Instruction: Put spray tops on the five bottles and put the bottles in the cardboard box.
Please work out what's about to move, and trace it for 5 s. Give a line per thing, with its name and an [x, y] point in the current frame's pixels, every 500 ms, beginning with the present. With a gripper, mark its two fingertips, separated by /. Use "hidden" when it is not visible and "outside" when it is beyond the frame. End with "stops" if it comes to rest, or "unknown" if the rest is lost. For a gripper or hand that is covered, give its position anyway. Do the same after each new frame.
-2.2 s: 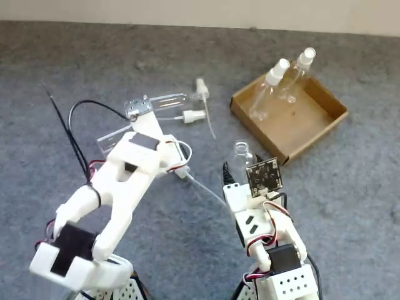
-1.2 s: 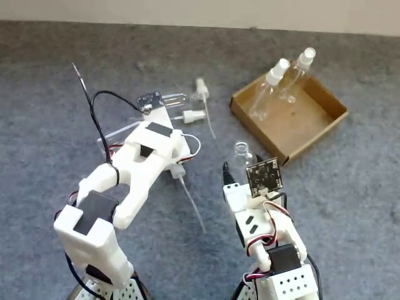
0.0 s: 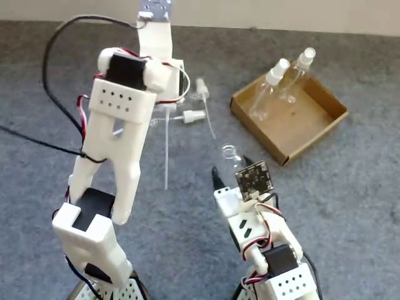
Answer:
white spray top with tube: [168, 121] [178, 113] [189, 105] [198, 104] [207, 106] [216, 107] [217, 132] [217, 145] [219, 145] [222, 145] [222, 146]
clear plastic bottle: [232, 171] [226, 170] [220, 168] [219, 167] [219, 167] [219, 167] [222, 167] [225, 167] stops
left gripper: [160, 100]/[176, 100] [171, 87]/[190, 91] [181, 75]/[204, 82] [190, 75]/[214, 82] [198, 79]/[223, 85] [206, 82]/[233, 88] [207, 112]/[230, 118] [205, 126]/[229, 132] [205, 128]/[233, 136] [208, 130]/[239, 140] [208, 133]/[239, 144]
right gripper: [214, 166]/[243, 156] [207, 162]/[235, 150] [200, 158]/[227, 144] [198, 158]/[225, 143] [198, 158]/[225, 144] [198, 158]/[224, 144] [201, 158]/[227, 144] [206, 158]/[231, 143] stops

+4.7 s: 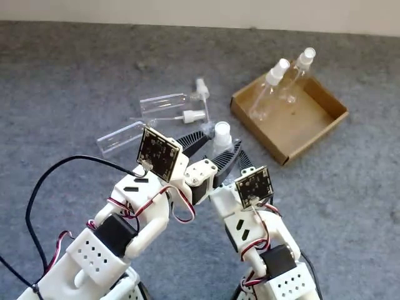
white spray top with tube: [223, 144] [222, 146] [222, 146] [222, 146] [223, 146] [247, 136] [230, 140] [222, 145] [222, 146] [226, 146] [216, 153]
clear plastic bottle: [226, 167] [226, 167] [226, 167] [226, 167] [226, 166] [245, 155] [226, 155] [217, 155] [217, 156] [219, 149] [208, 155]
left gripper: [210, 131]/[240, 141] [206, 134]/[238, 146] [193, 143]/[219, 151] [180, 151]/[200, 157] [166, 159]/[181, 163] [176, 172]/[189, 174] [190, 175]/[202, 183] [200, 182]/[210, 191] [198, 180]/[209, 189] [194, 174]/[204, 184] [186, 167]/[197, 174]
right gripper: [208, 158]/[233, 144] [208, 158]/[234, 145] [208, 158]/[234, 145] [208, 158]/[234, 145] [208, 158]/[234, 146] [224, 139]/[258, 135] [206, 140]/[243, 136] [197, 143]/[236, 139] [197, 144]/[235, 139] [199, 139]/[227, 125] [186, 145]/[214, 128]

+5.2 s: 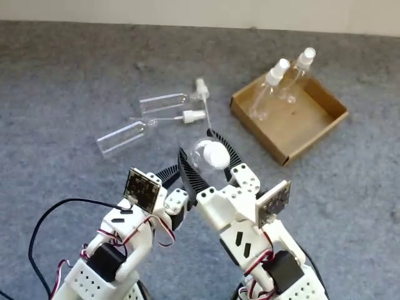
white spray top with tube: [212, 156] [211, 160] [219, 161] [282, 140] [323, 105] [333, 88] [336, 74] [332, 73] [334, 71] [338, 76] [341, 78]
clear plastic bottle: [204, 157] [204, 163] [211, 160] [275, 147] [315, 119] [324, 106] [328, 93] [324, 92] [325, 91] [327, 96] [329, 99]
left gripper: [183, 164]/[194, 171] [195, 182]/[206, 191] [188, 171]/[199, 177] [184, 167]/[196, 169] stops
right gripper: [181, 148]/[208, 129] [181, 153]/[208, 135] [188, 151]/[216, 133] [258, 127]/[293, 129] [300, 101]/[336, 115] [312, 90]/[342, 102] [317, 79]/[344, 91] [314, 79]/[340, 91] [315, 79]/[340, 91] [317, 80]/[345, 95] [319, 80]/[350, 100]

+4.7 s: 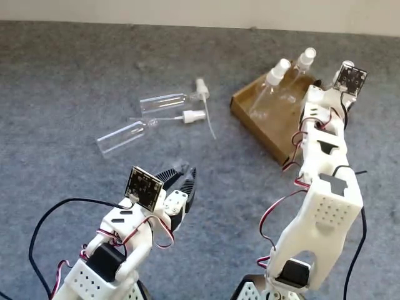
left gripper: [183, 166]/[195, 168] [183, 166]/[195, 168] [183, 166]/[195, 168] [183, 168]/[195, 169] [183, 168]/[194, 169] [183, 168]/[194, 169] [148, 150]/[160, 148] [107, 140]/[120, 136] [68, 134]/[80, 129] [33, 169]/[42, 157] [26, 179]/[34, 169]
right gripper: [318, 80]/[349, 100] [319, 80]/[350, 100] [312, 94]/[349, 101] [313, 93]/[351, 99] [316, 84]/[353, 88] [327, 61]/[363, 66] [320, 47]/[354, 50] [267, 56]/[298, 54] [203, 70]/[231, 62] [139, 117]/[161, 96] [129, 133]/[154, 94]

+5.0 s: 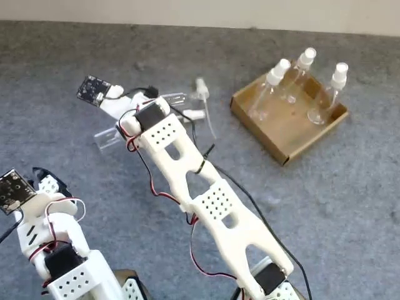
clear plastic bottle: [168, 103] [169, 97] [170, 92] [171, 87] hidden [171, 87] stops
left gripper: [26, 179]/[34, 169] [26, 179]/[34, 169] [26, 179]/[34, 169] [26, 179]/[34, 169] [26, 179]/[34, 169] [26, 179]/[34, 168] [26, 179]/[34, 168] [33, 178]/[41, 167] [54, 164]/[68, 162] [69, 160]/[85, 165] [69, 159]/[86, 167]
right gripper: [129, 133]/[154, 94] [130, 134]/[152, 100] [131, 135]/[150, 107] [132, 136]/[149, 114] [151, 117]/[164, 103] [182, 88]/[194, 80] [231, 30]/[247, 24] [324, 25]/[336, 24] [329, 104]/[338, 103] [292, 148]/[302, 148] [256, 169]/[263, 167]

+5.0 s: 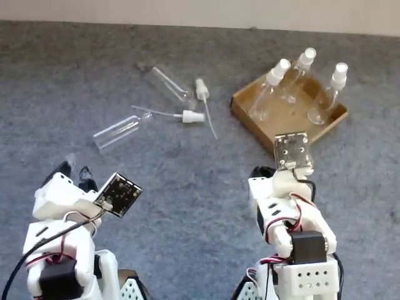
clear plastic bottle: [121, 132] [121, 132] hidden [121, 132] [121, 132] [123, 135] [139, 148] [163, 165] [181, 171] [190, 168] [194, 159]
left gripper: [69, 159]/[86, 167] [74, 141]/[88, 164] [92, 129]/[104, 159] [107, 121]/[118, 147] [116, 121]/[127, 143] [119, 125]/[128, 151] [135, 138]/[142, 166] [160, 155]/[166, 182] [174, 162]/[187, 186] [182, 160]/[200, 179] [186, 152]/[206, 169]
right gripper: [256, 169]/[263, 167] [241, 176]/[249, 175] [240, 179]/[247, 178] [234, 179]/[241, 178] [232, 178]/[239, 177] [232, 178]/[239, 177] [232, 178]/[239, 177] [235, 178]/[241, 176] [243, 176]/[250, 175] stops

